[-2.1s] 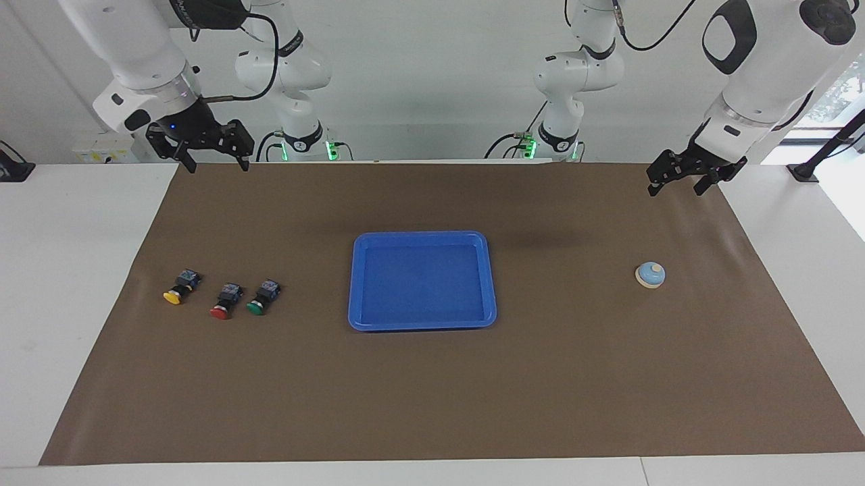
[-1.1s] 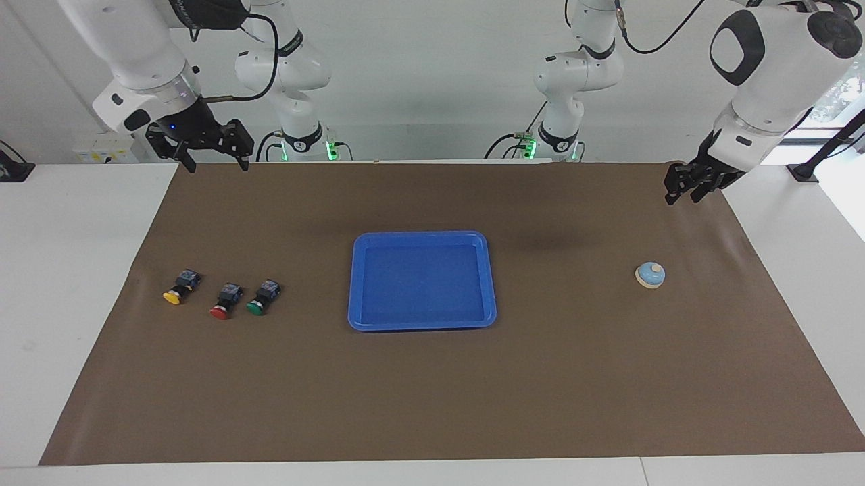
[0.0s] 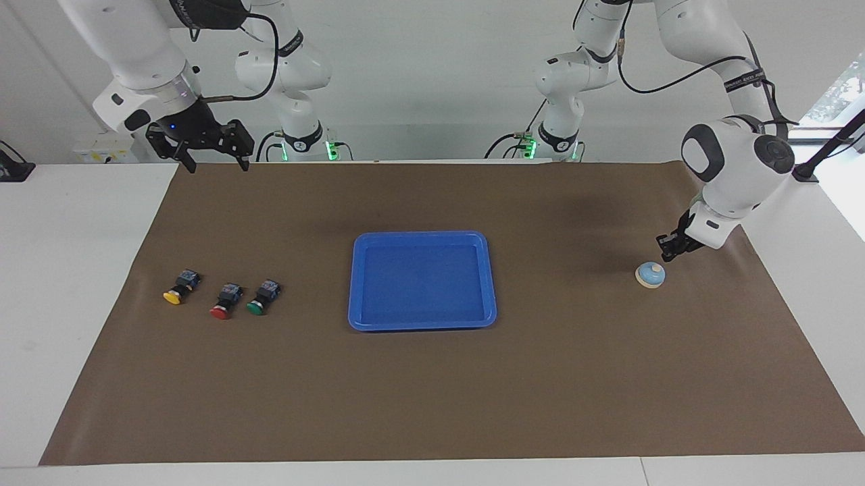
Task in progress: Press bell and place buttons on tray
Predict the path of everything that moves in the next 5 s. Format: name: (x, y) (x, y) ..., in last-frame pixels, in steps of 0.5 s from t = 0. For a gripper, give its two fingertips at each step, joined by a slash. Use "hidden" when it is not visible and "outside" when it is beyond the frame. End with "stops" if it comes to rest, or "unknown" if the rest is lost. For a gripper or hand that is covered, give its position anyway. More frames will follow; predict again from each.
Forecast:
robot's left gripper: (670, 257)/(671, 257) (660, 265)/(660, 265) (661, 265)/(661, 265) (668, 247)/(685, 246) (664, 213)/(705, 209) (654, 213)/(693, 208) (639, 208)/(679, 204) (642, 199)/(682, 195) stops
robot's right gripper: (194, 168)/(243, 166) (194, 168)/(243, 166) (194, 168)/(243, 166) (194, 168)/(243, 166) (193, 167)/(242, 166) (206, 186)/(251, 186) (229, 236)/(267, 242) (241, 270)/(276, 280) (248, 284)/(280, 295) (259, 294)/(274, 300) (270, 287)/(286, 292)

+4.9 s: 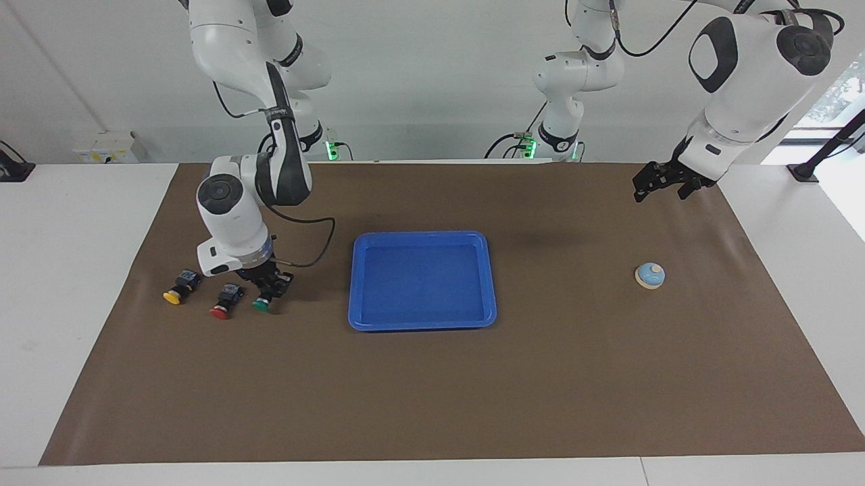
green push button: (266, 294) (331, 279) (376, 283) (383, 284) stops
red push button: (226, 301) (226, 301) (226, 301) (226, 301) (226, 301) (226, 301) (226, 301) (226, 301) (225, 302) (239, 300) (278, 293)
robot's right gripper: (264, 289)/(279, 295) (324, 275)/(341, 277) (376, 280)/(392, 282) (375, 281)/(391, 284) (375, 275)/(400, 281) (315, 262)/(353, 272) (217, 278)/(256, 284) (206, 285)/(241, 291) (212, 296)/(242, 301) (224, 299)/(239, 301) (269, 289)/(286, 290)

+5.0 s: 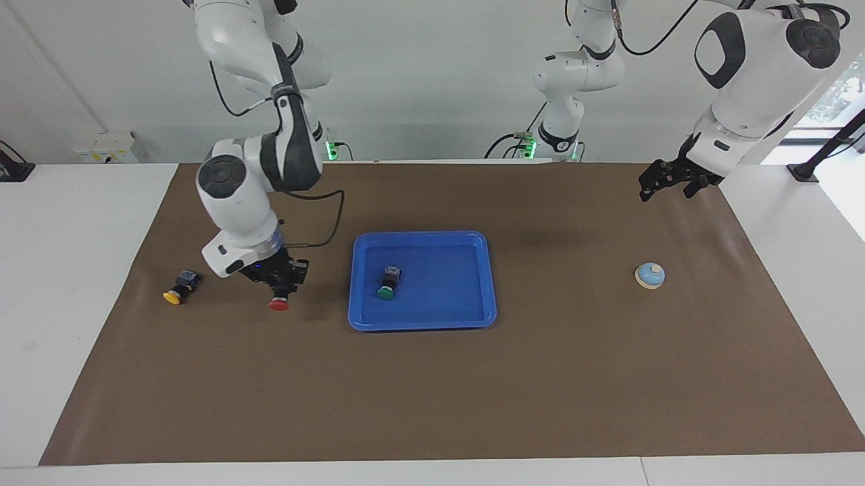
red push button: (281, 293) (394, 265) (423, 270) stops
yellow push button: (181, 286) (181, 286) (181, 286) (181, 286) (181, 286) (181, 286) (181, 286) (181, 286) (181, 286) (196, 286) (252, 275)
robot's right gripper: (278, 288)/(295, 289) (390, 258)/(407, 259) (416, 267)/(432, 268) (415, 270)/(430, 271) (392, 264)/(428, 270) (292, 270)/(332, 277) (171, 277)/(211, 279) (158, 284)/(195, 287) (172, 291)/(200, 293) (186, 291)/(201, 292) (241, 280)/(258, 281)

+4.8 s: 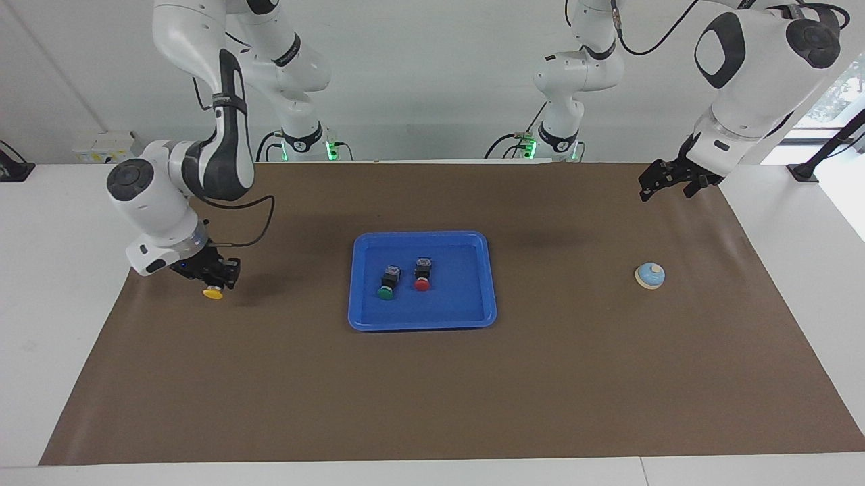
yellow push button: (218, 282) (327, 261) (415, 252) (451, 263) (450, 270) stops
robot's right gripper: (213, 285)/(230, 286) (324, 265)/(341, 268) (423, 251)/(439, 254) (446, 269)/(462, 272) (445, 275)/(460, 277) (440, 265)/(471, 270) (408, 250)/(447, 260) (292, 231)/(337, 233) (219, 180)/(268, 177) (206, 153)/(256, 151) (199, 153)/(249, 152)

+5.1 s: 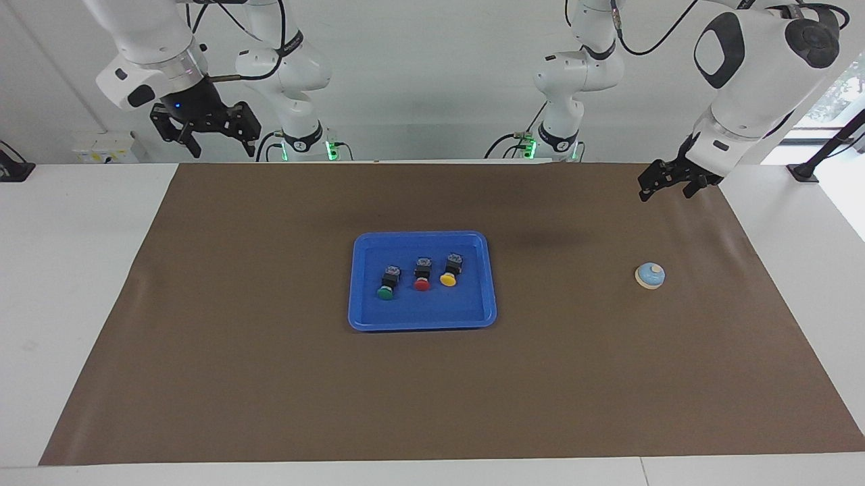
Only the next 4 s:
robot's left gripper: (648, 196)/(688, 192) (676, 222)/(697, 217) (671, 263)/(671, 263) (660, 265)/(660, 265) (660, 266)/(663, 265) (648, 208)/(685, 205) (660, 189)/(700, 186) (650, 201)/(693, 199) (652, 200)/(694, 198)

